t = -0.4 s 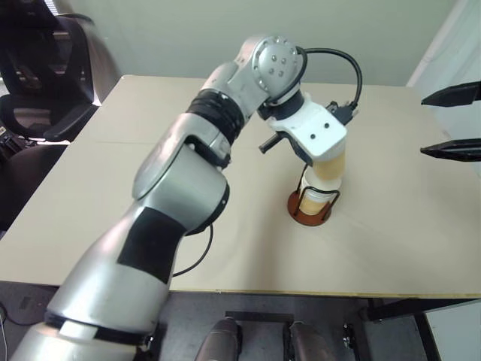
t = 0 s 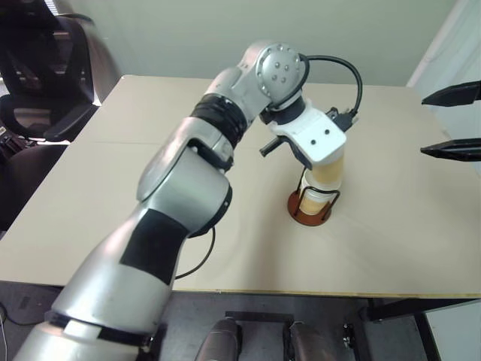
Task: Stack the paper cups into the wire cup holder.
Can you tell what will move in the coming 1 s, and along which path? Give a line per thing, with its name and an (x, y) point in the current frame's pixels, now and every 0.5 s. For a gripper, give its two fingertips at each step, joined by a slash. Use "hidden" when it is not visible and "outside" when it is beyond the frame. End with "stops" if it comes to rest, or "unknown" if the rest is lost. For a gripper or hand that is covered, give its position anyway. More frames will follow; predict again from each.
white and yellow paper cup: (328, 164) (323, 174) (316, 183)
left gripper: (316, 173)/(340, 154) (311, 178)/(340, 158) (305, 150)/(322, 110)
right gripper: (422, 103)/(420, 150) (421, 105)/(419, 151) (414, 120)/(410, 161)

